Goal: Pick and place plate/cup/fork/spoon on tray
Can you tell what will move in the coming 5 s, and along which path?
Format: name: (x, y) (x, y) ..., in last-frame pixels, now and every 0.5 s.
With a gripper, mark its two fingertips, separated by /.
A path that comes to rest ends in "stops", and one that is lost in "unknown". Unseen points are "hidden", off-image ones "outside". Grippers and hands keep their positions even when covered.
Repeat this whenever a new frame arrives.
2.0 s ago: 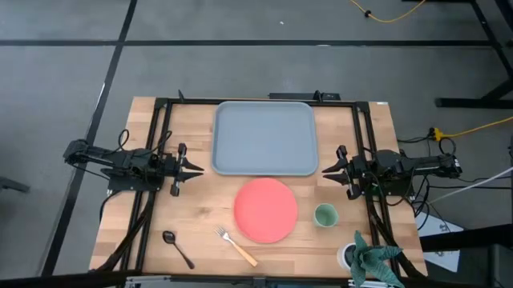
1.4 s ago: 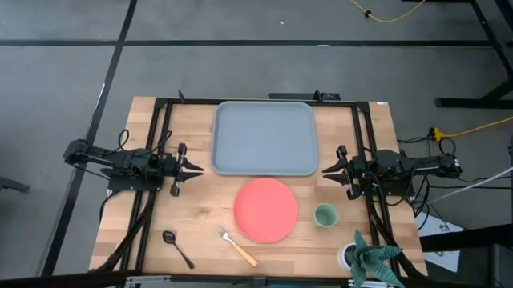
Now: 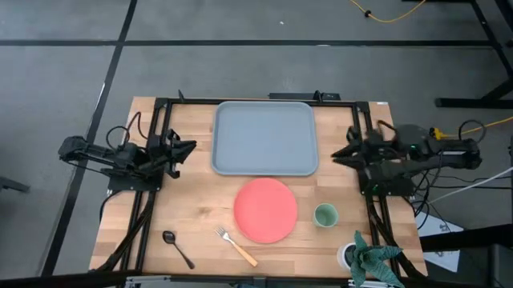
green cup: (325, 215) (325, 215) (325, 215) (325, 215) (324, 213) (322, 211) (293, 147) (294, 111) (297, 114) (300, 115) (302, 116)
robot's right gripper: (332, 162)/(330, 158) (329, 196)/(329, 193) (324, 204)/(324, 200) (324, 207)/(324, 204) (325, 208)/(325, 205) (324, 209)/(324, 209) (301, 137)/(301, 137) (298, 106)/(298, 106) (304, 108)/(304, 108) (307, 109)/(307, 109) (308, 109)/(309, 109)

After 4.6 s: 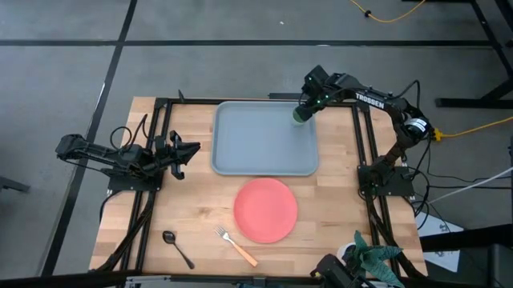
robot's right gripper: (308, 109)/(308, 109) (308, 109)/(309, 109) (308, 109)/(309, 109) (308, 109)/(309, 109) (307, 109)/(309, 108) (306, 108)/(310, 105) (302, 106)/(306, 103) (288, 143)/(290, 138) (292, 177)/(292, 171) (293, 194)/(292, 188) (292, 192)/(294, 188)

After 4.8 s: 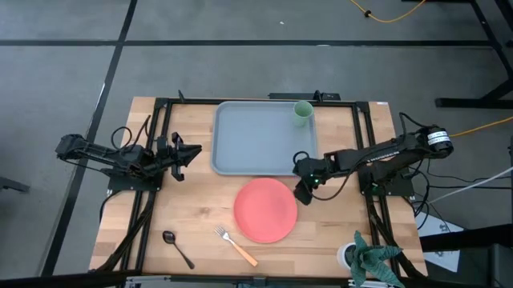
red plate: (265, 210) (265, 210) (263, 212) (259, 213) (254, 183) (255, 157) (262, 142) (264, 142) stops
robot's right gripper: (293, 192)/(295, 188) (290, 192)/(292, 188) (284, 195)/(286, 192) (281, 196)/(281, 196) (276, 170)/(276, 170) (285, 136)/(285, 136) (287, 133)/(288, 133) (289, 132)/(289, 132) (292, 128)/(293, 128) stops

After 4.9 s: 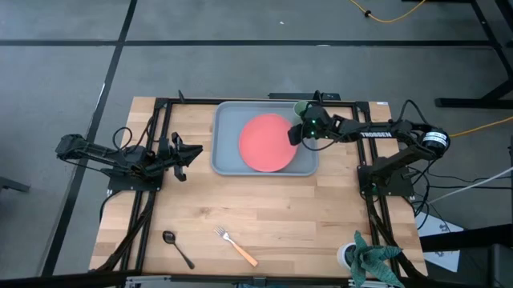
black spoon: (178, 249) (178, 249) (178, 249) (178, 249) (178, 249) (178, 249) (178, 249) (178, 249) (180, 247) (188, 238) (197, 228)
robot's left gripper: (202, 146)/(203, 149) (202, 146)/(203, 149) (202, 146)/(203, 149) (202, 146)/(203, 149) (200, 143)/(201, 145) (203, 154)/(203, 155) (203, 194)/(203, 197) (173, 227)/(174, 229) (165, 246)/(167, 247) (169, 257)/(170, 258) (194, 238)/(194, 238)
robot's right gripper: (291, 128)/(293, 128) (284, 133)/(288, 131) (286, 151)/(288, 145) (296, 160)/(298, 153) (296, 162)/(298, 156) (297, 163)/(298, 157) (298, 165)/(300, 159) (301, 167)/(303, 161) stops

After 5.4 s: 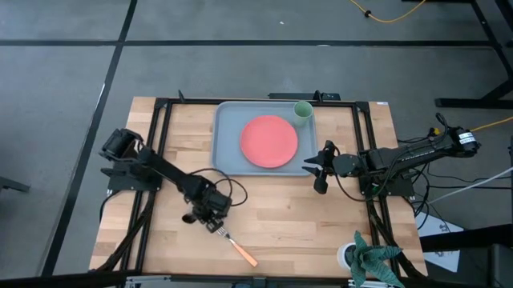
black spoon: (204, 221) (209, 214) (214, 208) (219, 202) (238, 198) (240, 196) (240, 196) (240, 196) hidden (240, 196) (240, 196)
fork with wooden handle: (236, 246) (236, 246) (236, 246) (236, 246) (236, 246) (236, 246) (236, 246) (242, 243) (249, 238) (259, 234) (283, 223)
robot's left gripper: (206, 219)/(207, 219) (197, 229)/(197, 229) (185, 220)/(185, 220) (198, 201)/(198, 201) (222, 191)/(222, 191) (220, 222)/(220, 222) (227, 251)/(227, 251) (238, 230)/(238, 230) (242, 228)/(242, 228) (248, 246)/(248, 246) (265, 221)/(265, 221)

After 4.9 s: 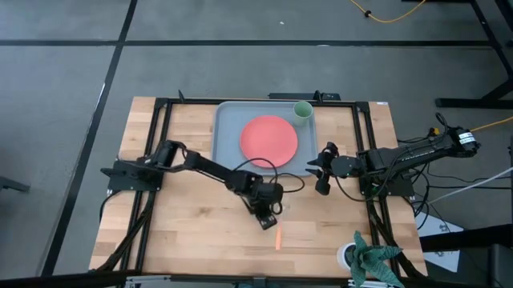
fork with wooden handle: (280, 226) (294, 214) hidden hidden hidden (294, 214) (294, 214) (294, 214) (292, 212) (288, 209) (284, 207)
robot's left gripper: (266, 224)/(266, 224) (237, 205)/(237, 205) (205, 170)/(205, 170) (203, 162)/(203, 162) (205, 162)/(205, 162) (208, 161)/(208, 161) (211, 161)/(211, 161) stops
robot's right gripper: (306, 170)/(307, 164) (306, 170)/(307, 164) (300, 172)/(301, 167) (276, 177)/(277, 171) (280, 220)/(280, 214) (300, 219)/(303, 213) (311, 212)/(314, 206) (308, 202)/(311, 197) (300, 195)/(304, 191) (287, 187)/(291, 183) (286, 196)/(289, 192)

